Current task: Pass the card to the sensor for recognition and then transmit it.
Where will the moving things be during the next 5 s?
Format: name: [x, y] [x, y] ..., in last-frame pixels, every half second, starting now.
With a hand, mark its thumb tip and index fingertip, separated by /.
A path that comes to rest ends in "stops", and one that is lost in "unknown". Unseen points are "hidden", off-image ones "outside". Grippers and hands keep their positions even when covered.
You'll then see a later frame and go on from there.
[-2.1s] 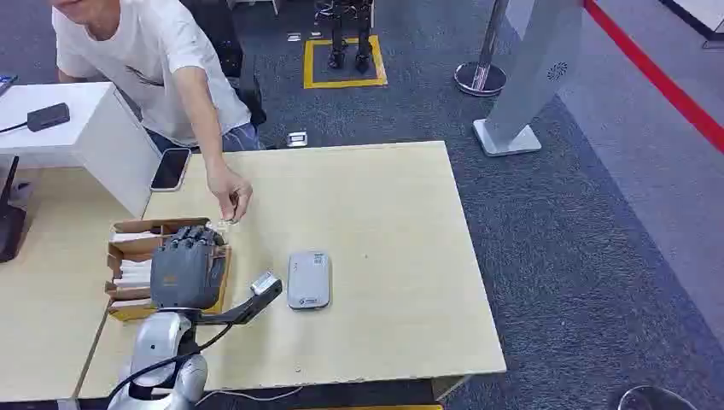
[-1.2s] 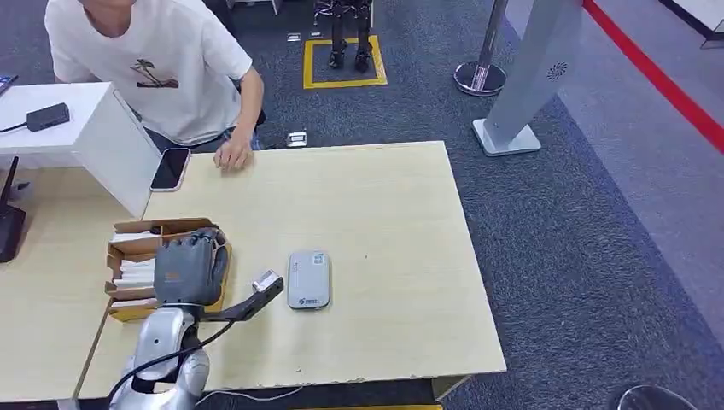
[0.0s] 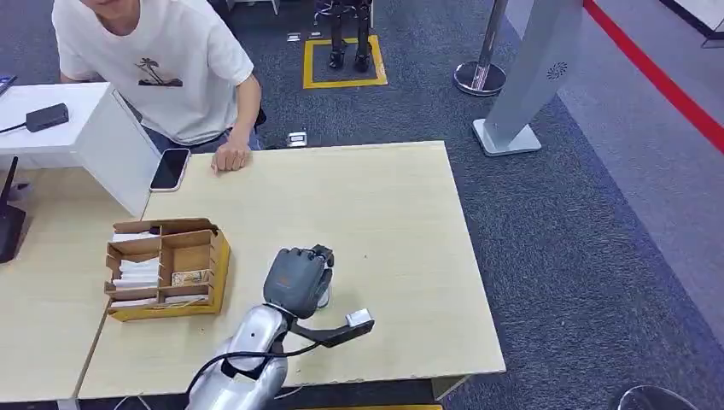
beige printed card: hidden hidden hidden hidden hidden hidden hidden hidden hidden [300, 283] [266, 268]
robot hand: [328, 267]/[328, 257] [343, 274]/[343, 265] [343, 283]/[343, 274] [293, 281]/[291, 271] [282, 273]/[280, 264] [284, 275]/[282, 265] [291, 279]/[289, 269] [297, 284]/[295, 274] [301, 286]/[298, 275] [300, 283]/[296, 273] [267, 269]/[263, 259]

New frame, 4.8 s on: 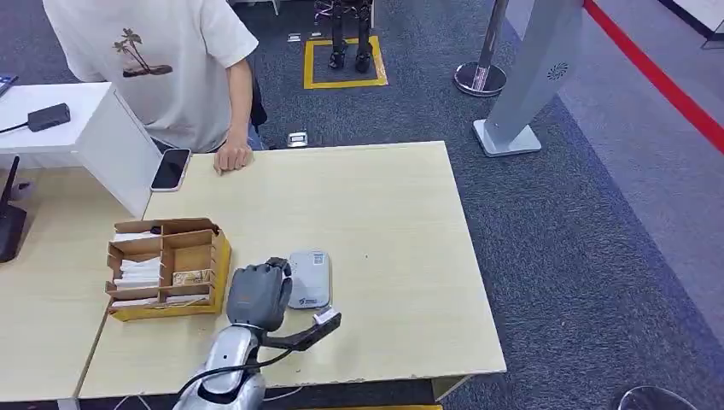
beige printed card: [287, 277] [234, 255] [200, 247] [192, 247] [190, 245] [179, 223] [201, 192] [204, 179] stops
robot hand: [288, 277]/[285, 267] [234, 256]/[229, 246] [200, 249]/[194, 240] [191, 249]/[184, 240] [188, 247]/[181, 238] [179, 241]/[169, 223] [193, 251]/[177, 199] [206, 258]/[193, 193] [224, 272]/[215, 207] [247, 292]/[241, 226] [254, 312]/[248, 246]
human hand: [215, 168]/[219, 173] [213, 167]/[221, 172] [201, 188]/[212, 195] [189, 232]/[207, 246] [193, 238]/[200, 239] [193, 211]/[195, 215] [209, 178]/[213, 184] [205, 167]/[210, 174] [199, 168]/[205, 176] stops

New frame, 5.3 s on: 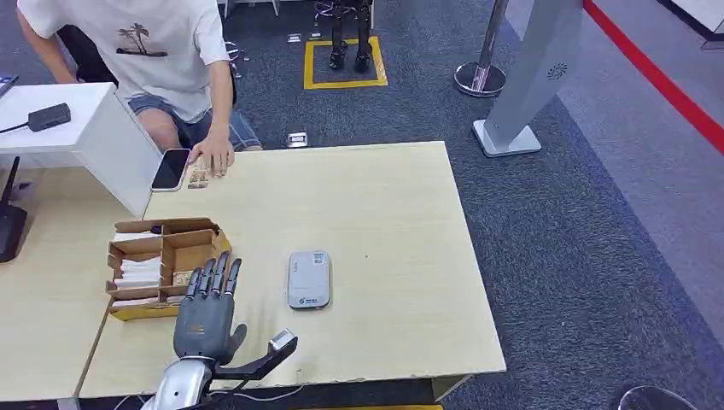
robot hand: [243, 325]/[238, 259] [214, 325]/[209, 258] [204, 325]/[200, 259] [196, 325]/[190, 259] [188, 327]/[181, 261] [187, 326]/[178, 259] [192, 319]/[180, 254] [193, 316]/[180, 252] [189, 318]/[175, 252] [182, 319]/[167, 254] [178, 307]/[169, 276]
human hand: [190, 162]/[208, 174] [197, 159]/[211, 172] [205, 154]/[215, 167] [209, 152]/[215, 164] [216, 154]/[219, 162] [224, 154]/[234, 170] [228, 153]/[235, 170] stops

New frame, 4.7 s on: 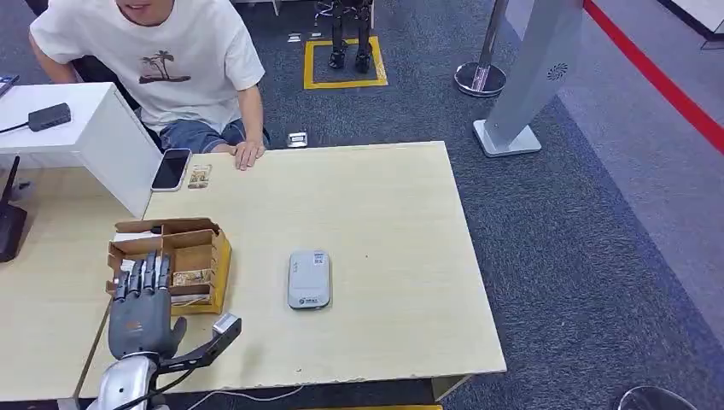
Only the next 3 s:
yellow printed card: [187, 300] [189, 299] [189, 297] [196, 275] [202, 255] [192, 242] [172, 236]
robot hand: [182, 317]/[166, 255] [175, 300]/[171, 290] [179, 300]/[174, 290] [182, 274]/[180, 264] [187, 252]/[186, 241] [175, 240]/[174, 229] [154, 239]/[152, 227]
human hand: [231, 153]/[238, 168] [231, 153]/[238, 168] [231, 153]/[238, 168] [230, 153]/[238, 167] [231, 151]/[239, 164] [204, 196]/[215, 190] [173, 224]/[182, 227]

